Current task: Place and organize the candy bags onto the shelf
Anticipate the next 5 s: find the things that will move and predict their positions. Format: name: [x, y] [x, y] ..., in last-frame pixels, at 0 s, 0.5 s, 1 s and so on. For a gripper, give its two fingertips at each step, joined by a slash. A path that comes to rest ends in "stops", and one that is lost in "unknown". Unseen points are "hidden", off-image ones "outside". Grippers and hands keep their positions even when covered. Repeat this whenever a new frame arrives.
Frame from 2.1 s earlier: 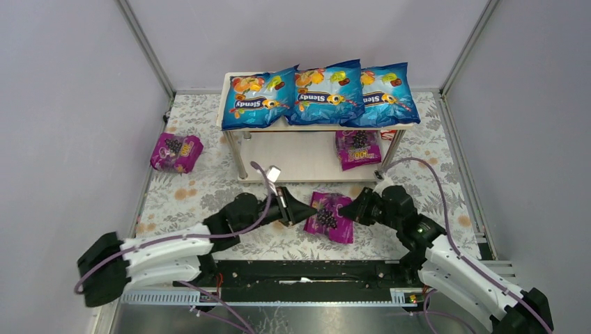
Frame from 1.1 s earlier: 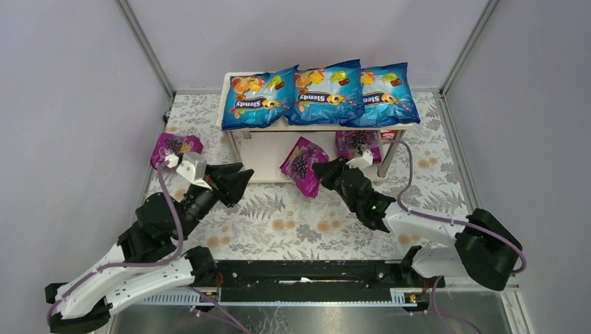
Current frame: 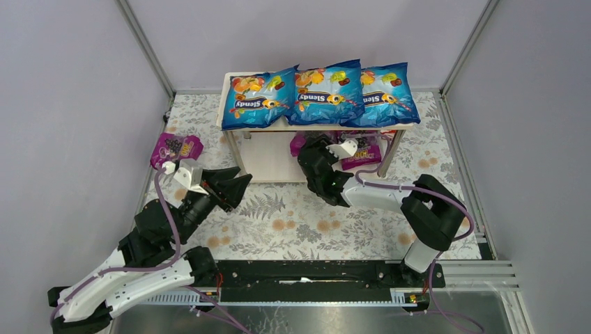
robot's left gripper: [241, 167]/[252, 173] [244, 165]/[255, 171] [244, 163]/[256, 167] [243, 159]/[255, 162] [233, 177]/[254, 175] [213, 190]/[231, 175] [184, 172]/[196, 153] [175, 141]/[188, 131] [185, 147]/[202, 138] [185, 149]/[203, 141] [188, 150]/[204, 146]
robot's right gripper: [310, 138]/[320, 146] [310, 145]/[324, 153] [319, 147]/[325, 151] [316, 156]/[337, 162] [315, 187]/[336, 179] stops

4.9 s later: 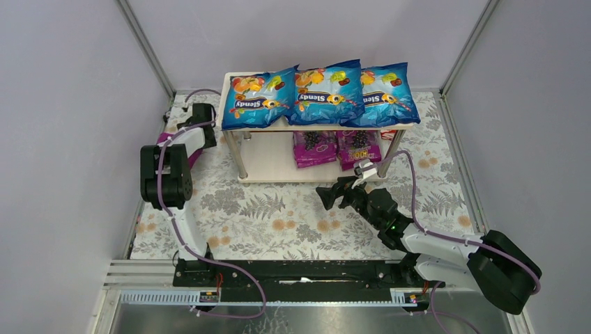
purple candy bag: [179, 151] [177, 151] [173, 159] [188, 185] [237, 204] [275, 236] [296, 234] [297, 234] [294, 234] [287, 233] [292, 230]
robot's left gripper: [188, 149]/[204, 146] [190, 149]/[194, 148] [185, 152]/[185, 152] [197, 178]/[197, 178] [251, 204]/[251, 204] [293, 241]/[293, 241] [311, 235]/[324, 245] [291, 194]/[311, 216] [270, 157]/[299, 180] [234, 155]/[266, 170] [232, 157]/[265, 170]
robot's right gripper: [317, 187]/[337, 178] [317, 188]/[337, 178] [317, 188]/[337, 178] [316, 189]/[336, 179] [316, 186]/[336, 177] [317, 184]/[339, 178] [329, 197]/[353, 194] [307, 227]/[325, 225] [300, 232]/[316, 234] [298, 229]/[308, 232] [307, 227]/[309, 227]

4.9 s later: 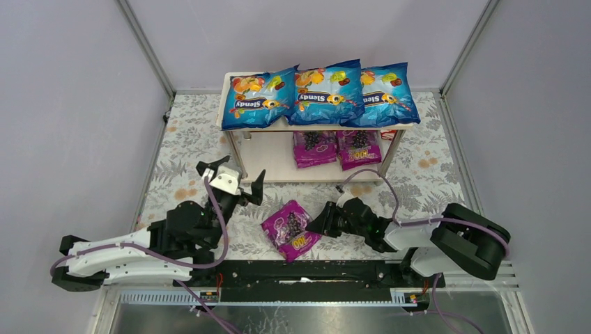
purple candy bag: [292, 231] [293, 228] [286, 225] [277, 203] [272, 178] [267, 159] [265, 152] [265, 149] stops
robot's left gripper: [232, 156]/[265, 170] [229, 156]/[263, 168] [224, 156]/[258, 166] [220, 156]/[253, 165] [222, 157]/[255, 167] [223, 158]/[255, 168] [223, 158]/[254, 168] [223, 158]/[255, 168] [225, 158]/[257, 168] [228, 156]/[260, 167] [229, 138]/[264, 151]
robot's right gripper: [306, 227]/[309, 228] [308, 225]/[310, 225] [294, 222]/[294, 222] [286, 199]/[287, 199] [274, 175]/[274, 175] [266, 157]/[266, 157] [269, 147]/[270, 147] [275, 144]/[275, 144] [272, 149]/[286, 149] [302, 200]/[322, 190] [373, 183]/[393, 170]

